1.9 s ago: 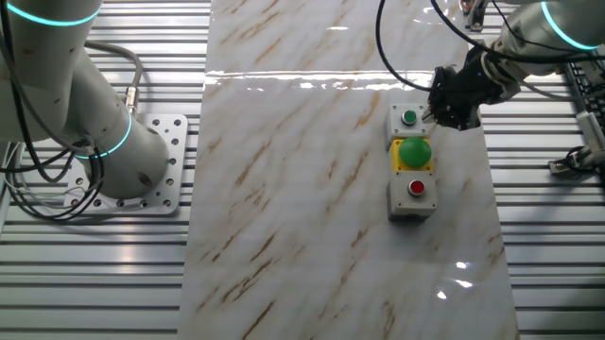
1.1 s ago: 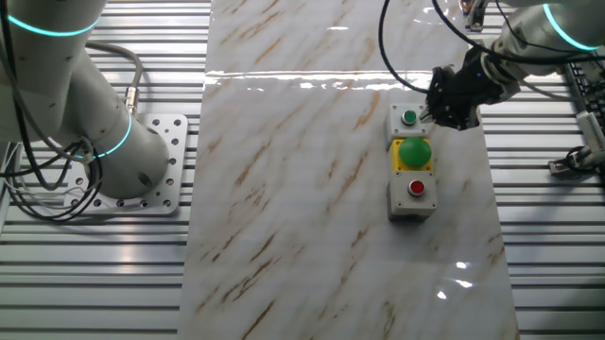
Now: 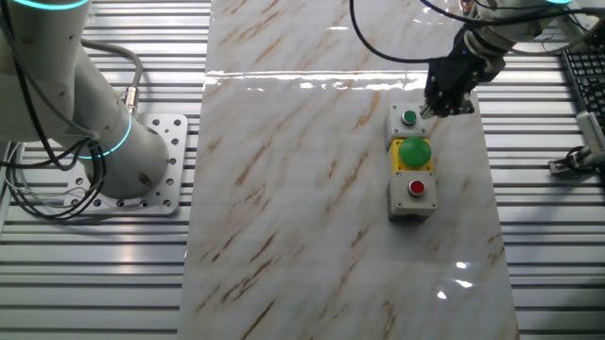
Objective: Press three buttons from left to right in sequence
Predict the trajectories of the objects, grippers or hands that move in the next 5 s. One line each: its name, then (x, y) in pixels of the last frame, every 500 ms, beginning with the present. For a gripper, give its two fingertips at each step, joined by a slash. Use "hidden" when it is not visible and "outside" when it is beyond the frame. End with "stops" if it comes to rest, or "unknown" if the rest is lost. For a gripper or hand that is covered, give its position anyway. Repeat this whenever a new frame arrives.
gripper: (426, 116)/(426, 116) (425, 116)/(425, 116) (428, 116)/(428, 116) (421, 118)/(421, 118) (415, 114)/(415, 114) (410, 116)/(410, 116) (408, 117)/(408, 117) (407, 116)/(407, 116) (409, 118)/(409, 118) (423, 107)/(423, 107) (420, 107)/(420, 107)

